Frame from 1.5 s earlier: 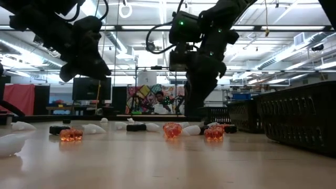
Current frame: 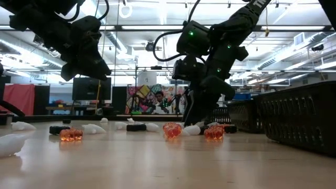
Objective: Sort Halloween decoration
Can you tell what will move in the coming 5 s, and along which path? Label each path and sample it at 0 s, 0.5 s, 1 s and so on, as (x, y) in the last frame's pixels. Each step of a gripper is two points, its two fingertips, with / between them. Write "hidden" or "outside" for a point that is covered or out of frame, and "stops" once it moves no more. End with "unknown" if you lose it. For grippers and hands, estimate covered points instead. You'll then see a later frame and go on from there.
white ghost figurine: (184, 125) (188, 111) (192, 96) (218, 97) hidden hidden hidden hidden hidden hidden hidden
black plastic decoration: (211, 123) (211, 123) (211, 123) (211, 123) (211, 123) (211, 123) (211, 123) (211, 123) (211, 123) (211, 123) (209, 113)
robot's right gripper: (185, 129)/(183, 129) (180, 124)/(179, 123) (188, 100)/(188, 100) (218, 99)/(219, 99) (222, 110)/(225, 111) (212, 90)/(213, 92) (207, 89)/(215, 94) (211, 109)/(224, 113) (206, 124)/(220, 126) (211, 126)/(218, 127) (213, 127)/(216, 127)

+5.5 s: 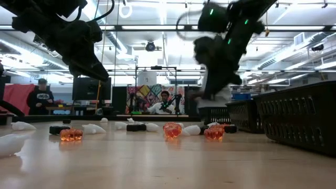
black plastic decoration: (207, 97) (250, 51) (297, 71) hidden hidden hidden hidden hidden hidden hidden hidden
orange translucent pumpkin: (218, 129) (218, 129) (218, 129) (218, 129) (218, 129) (218, 129) (218, 129) (218, 129) (217, 129) (216, 129) (222, 123)
robot's left gripper: (107, 80)/(107, 77) (116, 77)/(120, 72) (116, 77)/(120, 73) (116, 77)/(120, 73) (115, 79)/(118, 74) (111, 82)/(115, 78) (109, 83)/(112, 79) stops
robot's right gripper: (205, 94)/(207, 96) (272, 38)/(267, 45) outside outside (321, 45)/(298, 59) (207, 76)/(198, 81) (212, 122)/(200, 122) (221, 124)/(209, 123) (219, 135)/(208, 132) (216, 135)/(211, 133) (206, 121)/(201, 120)

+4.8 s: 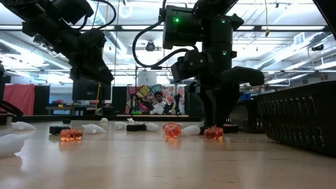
orange translucent pumpkin: (215, 129) (233, 114) (250, 99) hidden hidden hidden hidden hidden hidden hidden hidden
robot's right gripper: (214, 131)/(209, 129) (208, 93)/(204, 94) (240, 80)/(235, 82) (265, 111)/(260, 112) (272, 120)/(265, 121) (275, 103)/(266, 106) (218, 69)/(216, 76) (193, 96)/(193, 99) (212, 129)/(210, 129) (211, 132)/(210, 131) (212, 132)/(211, 132)

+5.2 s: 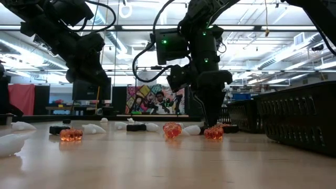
white ghost figurine: (215, 125) (202, 97) (209, 95) hidden hidden hidden hidden hidden hidden hidden hidden
robot's left gripper: (106, 87)/(109, 83) (106, 87)/(108, 84) (105, 87)/(109, 83) (105, 87)/(109, 83) (105, 86)/(110, 83) (97, 87)/(103, 84) (79, 98)/(80, 98) (74, 114)/(67, 116) (64, 122)/(57, 123) (59, 123)/(59, 123) (82, 116)/(81, 116)
robot's right gripper: (212, 128)/(211, 128) (199, 96)/(199, 97) (206, 96)/(207, 96) (214, 112)/(215, 112) (218, 114)/(220, 115) (196, 78)/(198, 81) (177, 56)/(178, 60) (174, 51)/(176, 56) (173, 50)/(175, 55) (174, 50)/(176, 55) (197, 36)/(199, 40)

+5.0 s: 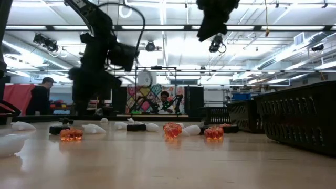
black plastic decoration: (66, 121) (66, 121) (66, 121) (63, 121) (59, 122) (67, 122) (73, 121) (72, 122) (73, 122) (73, 122) (84, 123)
robot's left gripper: (82, 116)/(81, 116) (83, 114)/(83, 114) (76, 113)/(76, 115) (65, 120)/(64, 122) (57, 124)/(56, 124) (53, 125)/(53, 125) (79, 114)/(79, 114) (81, 114)/(82, 114) (68, 124)/(70, 125) (69, 126)/(69, 126) (93, 112)/(93, 112)
robot's right gripper: (197, 36)/(199, 40) (206, 32)/(208, 36) (197, 33)/(200, 38) (197, 32)/(199, 37) (197, 32)/(199, 37) (196, 32)/(199, 37) (199, 34)/(201, 38) (201, 31)/(203, 36) stops

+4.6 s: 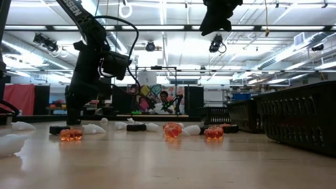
black plastic decoration: (74, 122) (86, 123) (99, 123) (102, 123) (102, 123) (101, 124) (99, 124) (98, 124) (98, 124) (104, 124) (109, 124)
robot's left gripper: (70, 124)/(71, 124) (100, 110)/(100, 110) (112, 107)/(113, 107) (104, 125)/(105, 123) (101, 131)/(101, 131) (115, 109)/(115, 109) (112, 105)/(112, 104) (108, 115)/(106, 114) (95, 124)/(91, 125) (96, 129)/(95, 129) (100, 125)/(100, 125)
robot's right gripper: (199, 30)/(201, 34) (200, 31)/(202, 35) (204, 32)/(206, 36) (202, 29)/(205, 33) (202, 27)/(204, 32) (209, 24)/(211, 29) (201, 28)/(203, 33) (200, 28)/(203, 34) (199, 27)/(202, 33) (197, 25)/(200, 31) (198, 24)/(201, 30)

